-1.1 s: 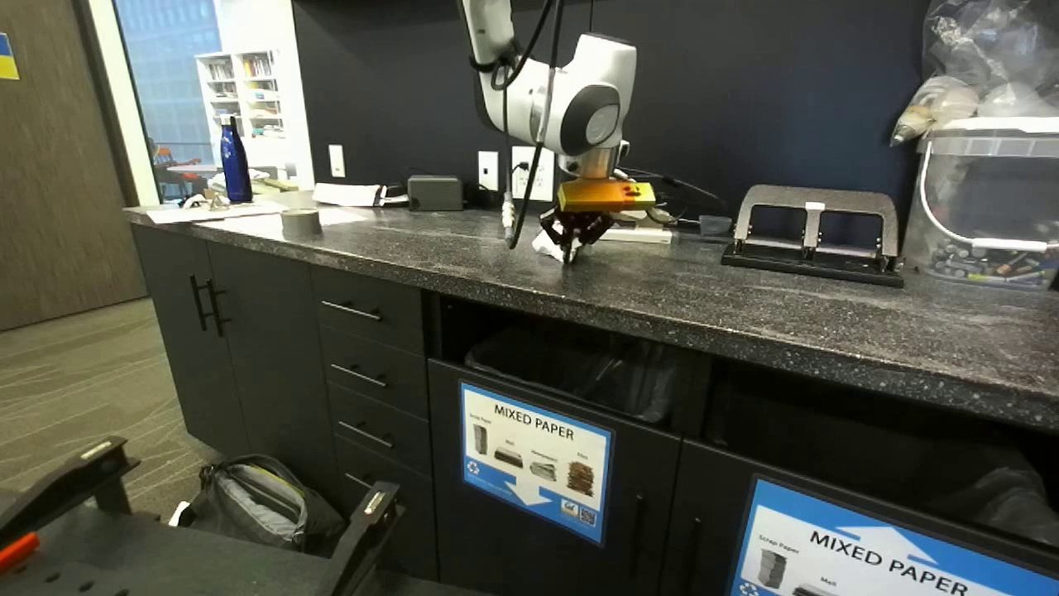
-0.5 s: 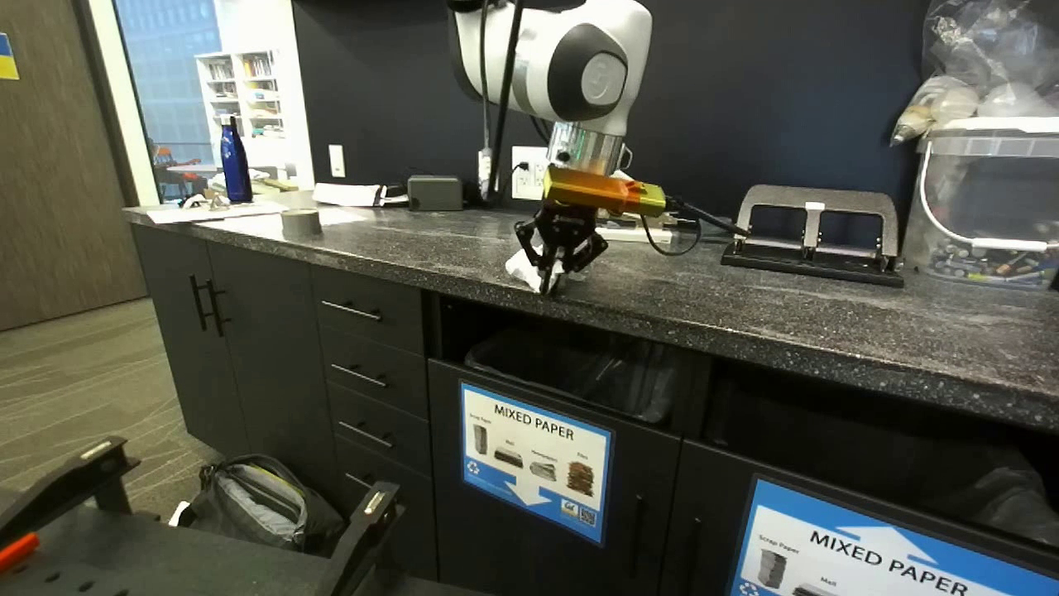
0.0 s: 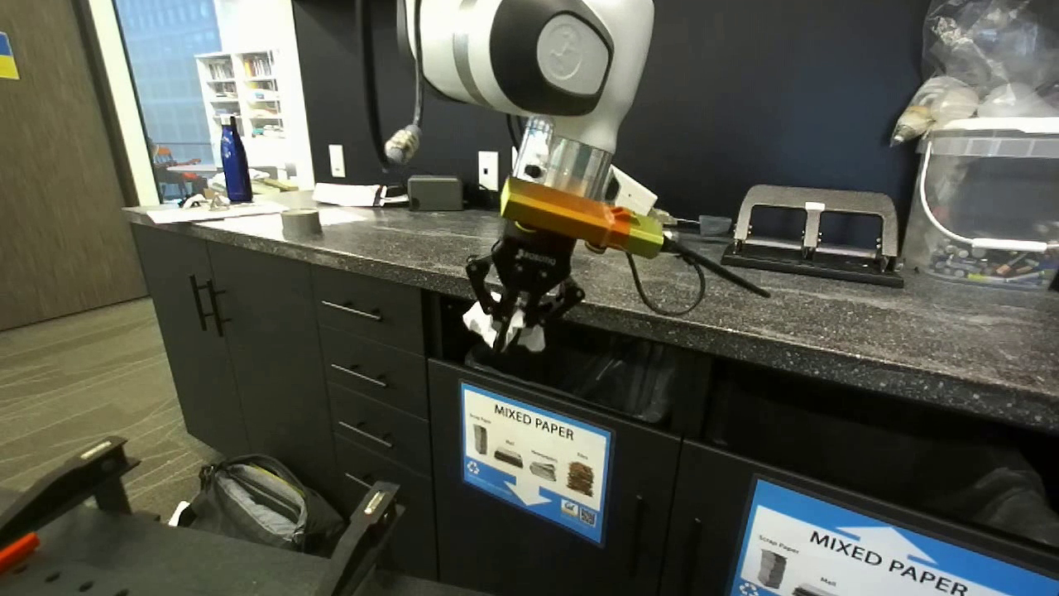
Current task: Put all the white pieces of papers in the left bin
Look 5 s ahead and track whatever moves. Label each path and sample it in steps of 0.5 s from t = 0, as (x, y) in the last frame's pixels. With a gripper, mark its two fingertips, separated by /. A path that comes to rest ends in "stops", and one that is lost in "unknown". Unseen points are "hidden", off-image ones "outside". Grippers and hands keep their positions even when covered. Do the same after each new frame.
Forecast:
crumpled white paper: (503, 326) (472, 407) (485, 394) (509, 378) hidden hidden hidden hidden hidden hidden hidden
gripper: (509, 351)/(501, 349) (455, 446)/(446, 444) (456, 431)/(448, 428) (507, 370)/(501, 368) (515, 415)/(509, 413) (514, 392)/(509, 390) (557, 368)/(552, 367) (562, 368)/(556, 366) (541, 386)/(535, 385) (538, 374)/(532, 373) (564, 367)/(534, 364)

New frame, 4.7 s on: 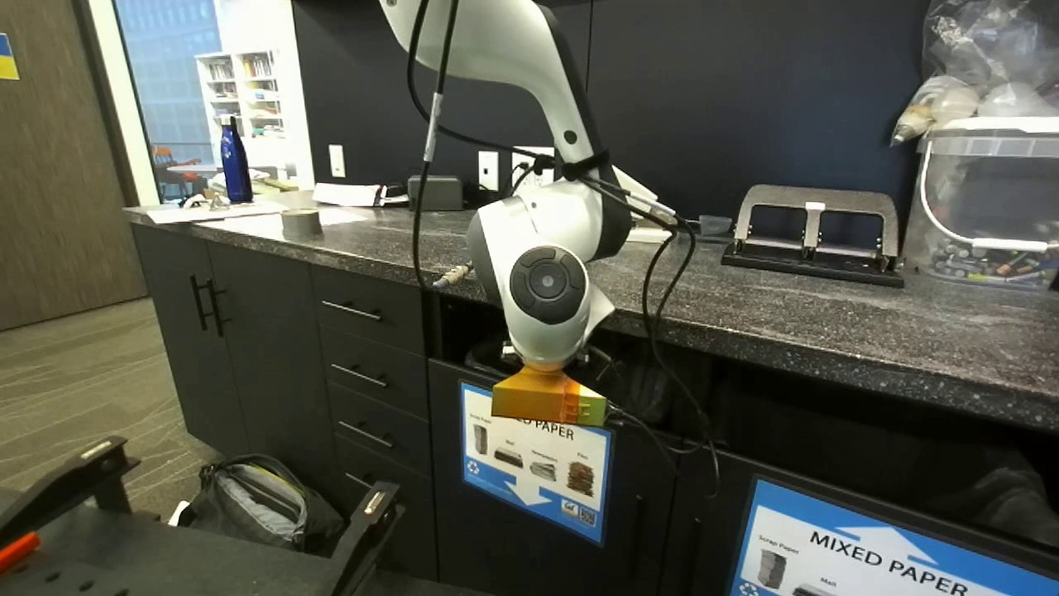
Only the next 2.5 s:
gripper: (546, 370)/(537, 369) (572, 367)/(531, 364) (557, 391)/(500, 390) (477, 380)/(403, 388) (368, 440)/(266, 446) (356, 416)/(251, 416)

